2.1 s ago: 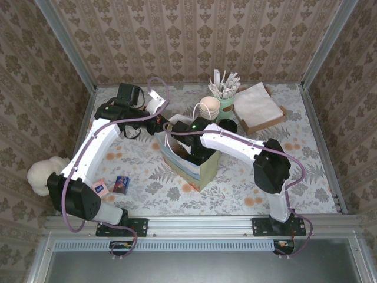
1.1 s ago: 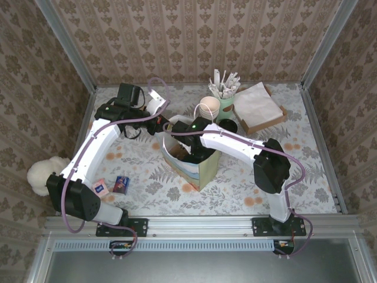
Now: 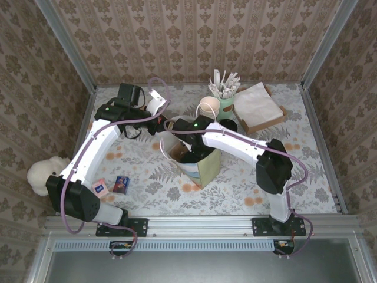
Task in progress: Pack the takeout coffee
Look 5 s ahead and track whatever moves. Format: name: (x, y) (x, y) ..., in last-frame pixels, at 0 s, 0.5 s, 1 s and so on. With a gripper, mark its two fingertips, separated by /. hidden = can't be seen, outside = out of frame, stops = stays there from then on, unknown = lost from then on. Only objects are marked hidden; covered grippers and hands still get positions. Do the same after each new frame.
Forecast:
landscape-print paper bag: (192, 152) (192, 151) (192, 151) (192, 150) (192, 150) (192, 150) (191, 150) (188, 149) (185, 148) (186, 144) (188, 138)
coffee cup with black lid: (191, 160) (196, 159) (200, 159) (203, 158) (204, 158) (204, 158) (202, 158) (199, 158) (199, 155) hidden hidden
robot's left gripper: (171, 124)/(171, 124) (172, 125)/(172, 125) (172, 125)/(172, 125) (172, 125)/(172, 125) (172, 125)/(172, 125) (172, 125)/(172, 125) (172, 125)/(172, 125) (170, 122)/(170, 122) (157, 125)/(157, 125) (159, 128)/(159, 128) (163, 121)/(163, 121)
robot's right gripper: (192, 170)/(210, 157) (191, 165)/(210, 152) (186, 152)/(205, 139) (184, 145)/(203, 130) (194, 139)/(212, 123) (214, 142)/(237, 145) (207, 147)/(231, 153) (202, 147)/(224, 151) (204, 136)/(223, 139) (209, 133)/(214, 133) (219, 121)/(220, 121)

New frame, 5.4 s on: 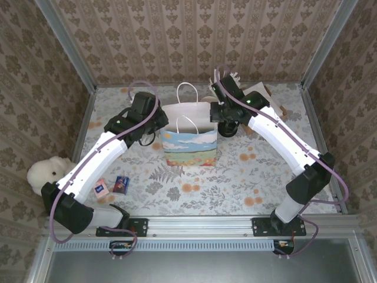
paper-wrapped straw: (230, 88) (230, 88) (230, 88) (230, 88) (230, 86) (230, 84) (229, 82) (222, 98) (204, 116) (185, 127) hidden
robot's left gripper: (161, 118)/(163, 117) (135, 115)/(153, 105) (112, 137)/(128, 121) (117, 141)/(131, 125) (122, 136)/(137, 122) (121, 133)/(136, 121) (125, 128)/(140, 118) (140, 117)/(155, 113) (150, 115)/(165, 115) (139, 122)/(156, 115) (131, 137)/(148, 125)
robot's right gripper: (217, 114)/(218, 114) (214, 108)/(237, 109) (225, 99)/(242, 98) (218, 80)/(228, 76) (217, 83)/(225, 80) (221, 81)/(223, 81) (232, 62)/(233, 62) (249, 73)/(249, 73) (218, 96)/(218, 96) (187, 113)/(188, 113) (173, 115)/(176, 113)

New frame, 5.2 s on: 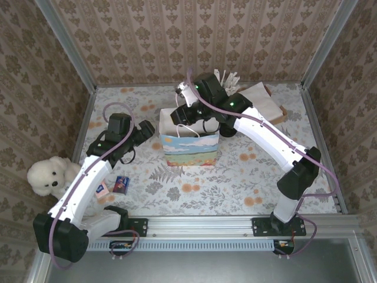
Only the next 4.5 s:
robot's left gripper: (132, 141)/(149, 129) (132, 141)/(150, 129) (131, 127)/(148, 119) (137, 132)/(153, 126) (138, 134)/(154, 129) stops
robot's right gripper: (172, 118)/(178, 114) (216, 103)/(232, 100) (254, 118)/(274, 124) (248, 112)/(264, 117) (247, 117)/(262, 120) (253, 120)/(257, 121) (256, 118)/(257, 118) (245, 121)/(260, 122) (252, 122)/(254, 122) (260, 112)/(261, 112)

